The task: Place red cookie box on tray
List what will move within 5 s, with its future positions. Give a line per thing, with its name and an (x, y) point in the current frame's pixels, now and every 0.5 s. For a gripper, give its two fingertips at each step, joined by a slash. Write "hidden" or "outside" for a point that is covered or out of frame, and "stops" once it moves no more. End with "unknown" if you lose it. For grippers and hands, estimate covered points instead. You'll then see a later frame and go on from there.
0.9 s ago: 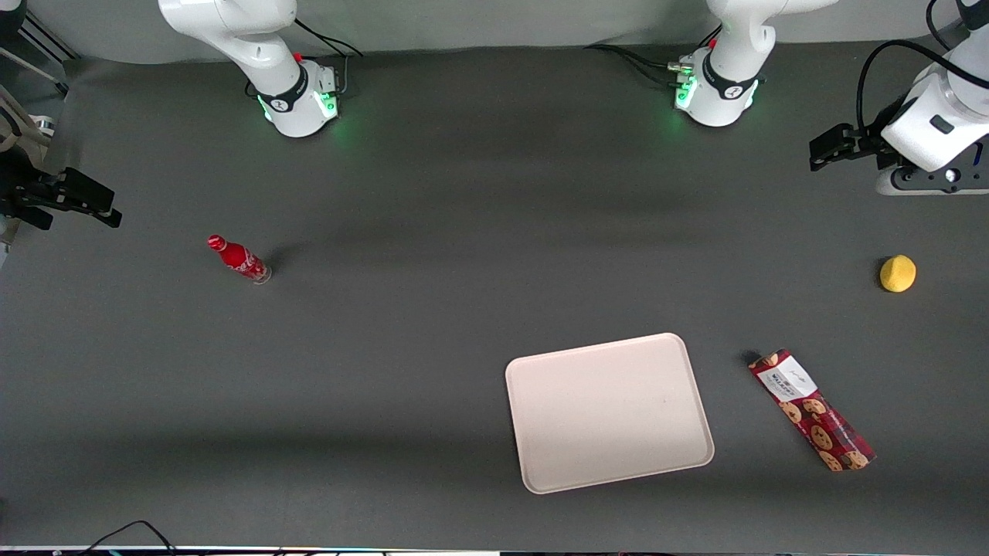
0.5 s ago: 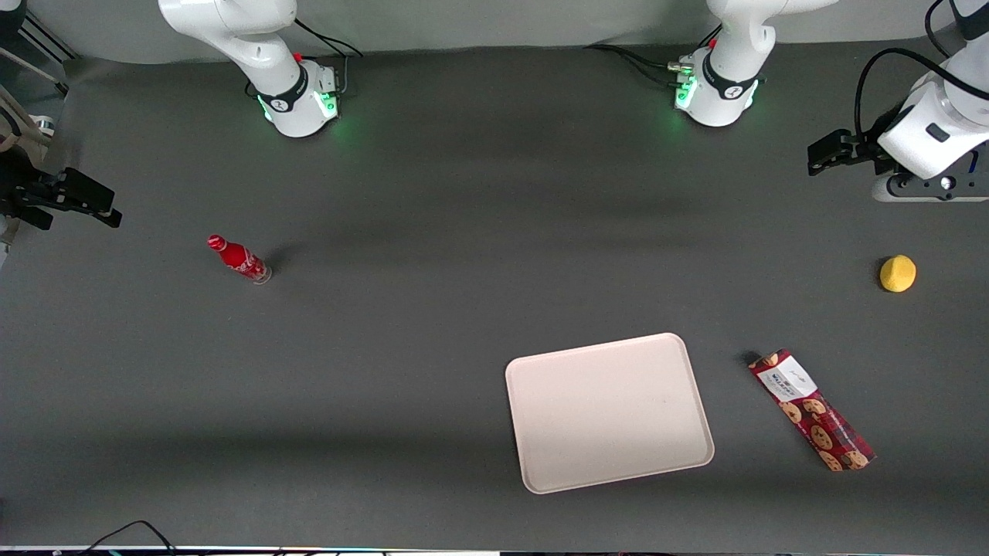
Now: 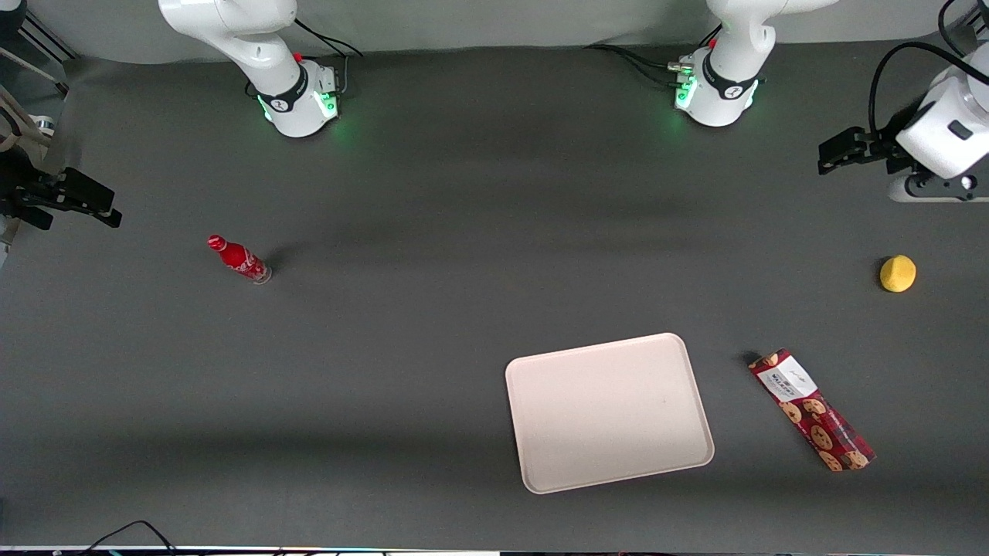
red cookie box: (811, 409) (811, 409) (811, 409) (811, 409) (826, 398) (850, 380) (849, 365) (761, 370) (710, 402) (700, 403) (694, 403)
gripper: (819, 170)/(882, 169) (850, 265)/(909, 260) (824, 365)/(874, 358) (790, 406)/(832, 399) (803, 411)/(821, 407) (823, 392)/(831, 390) (849, 360)/(858, 358) (747, 369)/(756, 366) (699, 403)/(707, 401) (683, 403)/(700, 400) (711, 380)/(760, 369)

